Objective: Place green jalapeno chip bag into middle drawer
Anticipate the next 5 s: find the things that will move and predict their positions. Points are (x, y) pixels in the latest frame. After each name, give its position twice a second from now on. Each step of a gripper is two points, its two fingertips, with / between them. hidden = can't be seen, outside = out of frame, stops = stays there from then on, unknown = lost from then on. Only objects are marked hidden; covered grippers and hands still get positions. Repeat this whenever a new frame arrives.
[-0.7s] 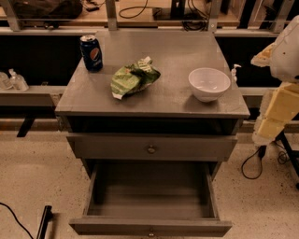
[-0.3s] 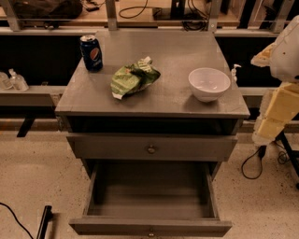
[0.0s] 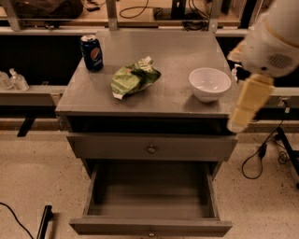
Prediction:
green jalapeno chip bag: (134, 78) (134, 78) (134, 78) (134, 78) (134, 78) (134, 84) (144, 88) (145, 114) (147, 127) (150, 138) (153, 155)
robot gripper with yellow fingers: (235, 129)/(229, 57) (187, 106)/(185, 49) (159, 95)/(159, 48) (145, 90)/(146, 53) (141, 85)/(140, 62) (142, 78)/(141, 72) (147, 75)/(146, 70) (148, 99)/(148, 94) (149, 113)/(149, 108) (151, 125)/(150, 120) (156, 142)/(154, 137)

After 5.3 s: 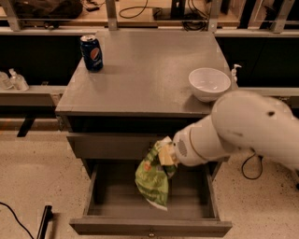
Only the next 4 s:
green jalapeno chip bag: (155, 174) (156, 189) (156, 193) (155, 193) (156, 192) (156, 192) (157, 194) (157, 196) (159, 199)
robot gripper with yellow fingers: (161, 162)/(160, 155) (164, 177)/(163, 171) (164, 181)/(164, 176) (164, 181)/(164, 179) (165, 183)/(166, 185) (165, 184)/(167, 187) (165, 186)/(167, 189) (164, 186)/(168, 192) (160, 183)/(169, 195)

